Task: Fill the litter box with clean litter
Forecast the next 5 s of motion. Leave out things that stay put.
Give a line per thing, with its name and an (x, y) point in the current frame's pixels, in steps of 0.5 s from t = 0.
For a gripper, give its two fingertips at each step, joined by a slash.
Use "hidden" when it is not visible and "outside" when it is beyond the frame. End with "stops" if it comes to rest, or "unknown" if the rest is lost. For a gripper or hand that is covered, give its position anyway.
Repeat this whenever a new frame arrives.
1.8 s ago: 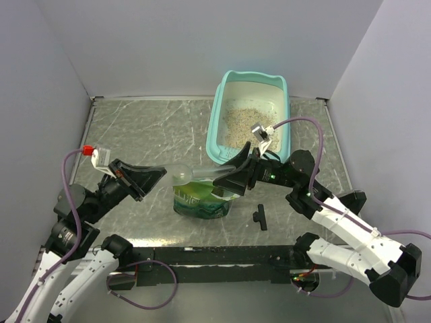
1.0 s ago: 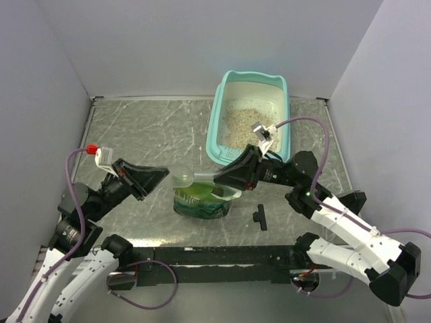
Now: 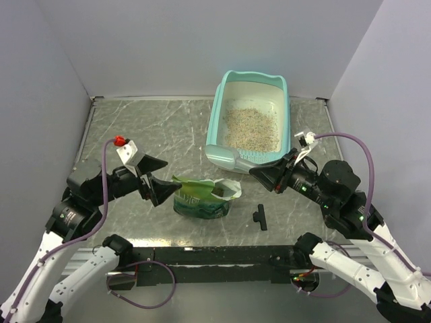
clear plastic scoop: (232, 159) (243, 163) (248, 172) (246, 181) (243, 186) (246, 190) (234, 188) (220, 186) (201, 179) (198, 180) (196, 193)
green litter bag: (203, 199) (203, 199) (203, 199) (203, 199) (203, 200) (202, 199) (199, 198) (196, 197) (181, 196) (180, 197) (180, 202)
robot's left gripper: (168, 164)/(181, 184) (178, 170)/(186, 195) (192, 172)/(195, 188) (192, 180)/(192, 180) (191, 181)/(191, 181) (193, 180)/(193, 180) (194, 180)/(194, 180) (186, 178)/(186, 178) (163, 175)/(163, 175) (166, 175)/(166, 175) (177, 182)/(177, 182)
robot's right gripper: (250, 168)/(253, 166) (261, 173)/(265, 170) (267, 178)/(272, 175) (263, 186)/(267, 183) (262, 189)/(266, 186) (265, 193)/(269, 190) (261, 197)/(265, 195) (235, 189)/(239, 186) (209, 175)/(213, 173) (207, 182)/(212, 180) (206, 193)/(210, 191)

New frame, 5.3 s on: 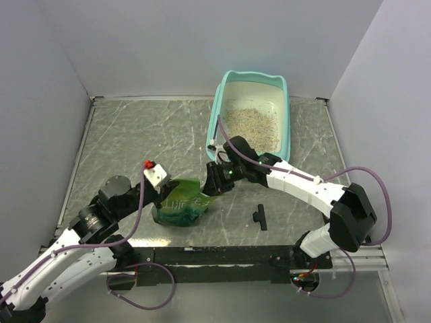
clear plastic scoop: (194, 198) (186, 199) (182, 199) (189, 199) (200, 198) (205, 199) (208, 200) (211, 200) (212, 201) (215, 202) (220, 204)
green litter bag: (181, 203) (174, 204) (171, 204) (174, 204) (176, 203) (177, 203) (179, 203) (179, 203) (181, 205) (185, 206) (188, 207)
robot's left gripper: (179, 182)/(179, 182) (177, 181)/(177, 181) (173, 180)/(173, 180) (174, 179)/(174, 179) (175, 179)/(175, 179) (176, 178)/(176, 178) (176, 179)/(176, 179) (177, 179)/(177, 179) (181, 182)/(181, 182) (184, 183)/(184, 183) (187, 185)/(187, 185)
robot's right gripper: (203, 197)/(206, 196) (191, 200)/(194, 200) (185, 199)/(188, 200) (201, 199)/(204, 200) (214, 199)/(216, 200) (222, 200)/(224, 202) (224, 202)/(225, 204) (230, 204)/(230, 205) (230, 203)/(231, 204) (232, 204)/(233, 205) (239, 206)/(240, 208)

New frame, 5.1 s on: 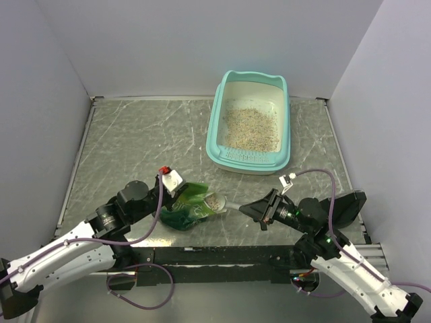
clear plastic scoop: (221, 204) (224, 206) (225, 207) (227, 205) (228, 201) (228, 198) (228, 189) (234, 165) (248, 142) (254, 138) (261, 130)
green litter bag: (188, 207) (188, 207) (184, 208) (182, 207) (180, 205) (178, 201) (179, 198) stops
robot's left gripper: (187, 185)/(187, 185) (188, 186)/(188, 186) (185, 186)/(185, 186) (180, 183)/(180, 183) (174, 181)/(174, 181) (165, 174)/(165, 174) (161, 172)/(161, 172) stops
robot's right gripper: (240, 207)/(241, 208) (245, 210)/(246, 212) (247, 212)/(249, 213) (251, 211)/(252, 212) (251, 208)/(252, 210) (251, 206)/(252, 208) (252, 198)/(252, 200) (253, 176)/(254, 179) (265, 154)/(266, 158) (268, 149)/(269, 153) (265, 123)/(269, 127)

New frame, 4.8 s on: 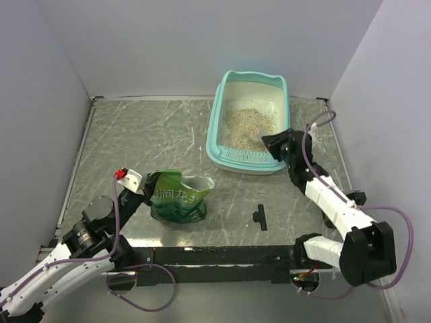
clear plastic scoop: (257, 137) (264, 123) (260, 128) (233, 152) (226, 183) (224, 193) (208, 197) (194, 199) (194, 201) (199, 202) (205, 203)
robot's left gripper: (159, 171)/(159, 171) (159, 171)/(159, 171) (160, 172)/(160, 172) (167, 174)/(167, 174) (169, 175)/(169, 175) (172, 177)/(172, 177) (178, 180)/(178, 180) stops
robot's right gripper: (264, 137)/(267, 141) (267, 121)/(272, 123) (260, 127)/(266, 127) (252, 154)/(256, 152) (248, 185)/(251, 183) (245, 192)/(248, 190) (222, 196)/(226, 195) (206, 199)/(210, 198) (196, 205)/(199, 205) (206, 206)/(208, 207) (220, 207)/(221, 207)

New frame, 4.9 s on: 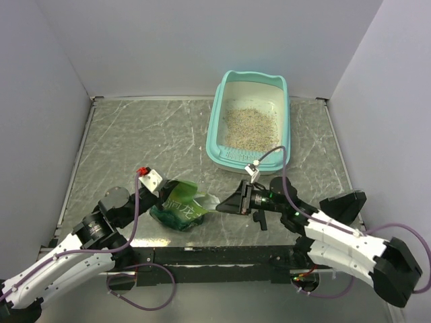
clear plastic scoop: (203, 203) (212, 202) (220, 204) (224, 208) (228, 211) (231, 210) (234, 207) (242, 189) (256, 160) (258, 138) (257, 134)
robot's right gripper: (216, 207)/(217, 208) (229, 206)/(230, 207) (239, 210)/(240, 210) (244, 215)/(245, 216) (248, 216)/(250, 218) (256, 216)/(258, 218) (258, 212)/(259, 214) (264, 202)/(264, 204) (278, 179)/(277, 181) (267, 150)/(269, 154) (261, 124)/(266, 126)

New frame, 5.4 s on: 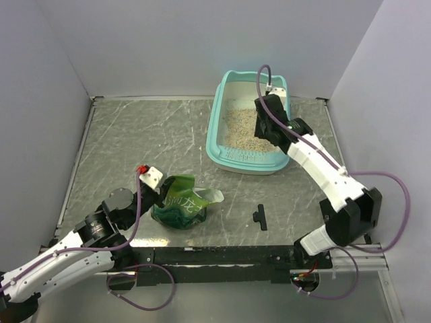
clear plastic scoop: (257, 131) (243, 149) (232, 191) (228, 197) (218, 199) (208, 200) (200, 201) (194, 204) (203, 204) (212, 205) (216, 206)
robot's right gripper: (261, 129)/(267, 130) (257, 152)/(262, 150) (254, 192)/(258, 190) (251, 199)/(255, 196) (235, 197)/(238, 196) (224, 196)/(228, 195) (215, 195)/(219, 195) (204, 203)/(208, 204) (216, 207)/(219, 208) (230, 211)/(231, 212) (234, 211)/(234, 213)

